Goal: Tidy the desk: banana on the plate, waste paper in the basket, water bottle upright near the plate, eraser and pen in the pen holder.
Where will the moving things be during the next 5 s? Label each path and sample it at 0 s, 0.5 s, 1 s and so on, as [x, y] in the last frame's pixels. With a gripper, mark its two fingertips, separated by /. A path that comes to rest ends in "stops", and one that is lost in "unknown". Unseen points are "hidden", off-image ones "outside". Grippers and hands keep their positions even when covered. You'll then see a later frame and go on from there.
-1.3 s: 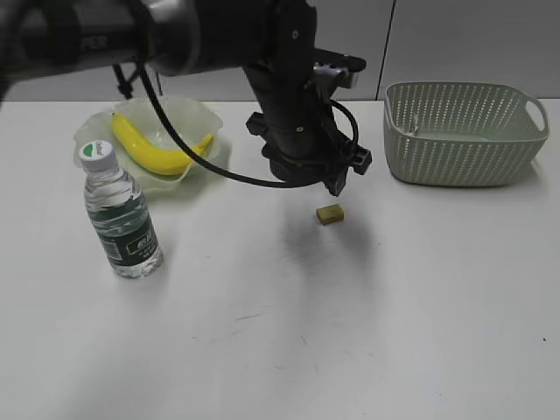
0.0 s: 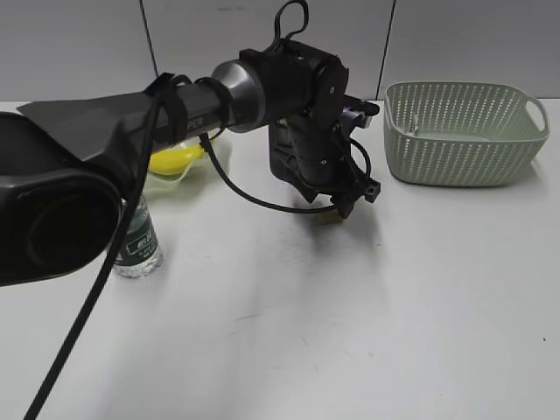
small yellow eraser: [330, 213] [328, 211] [324, 157] [310, 90] [294, 99] hidden hidden hidden hidden hidden hidden
robot's left gripper: [315, 199]/[345, 211] [316, 209]/[328, 215] [337, 149]/[351, 155] [310, 61]/[323, 68] [290, 94]/[302, 98] [285, 87]/[314, 97] [251, 35]/[287, 44] outside outside stops

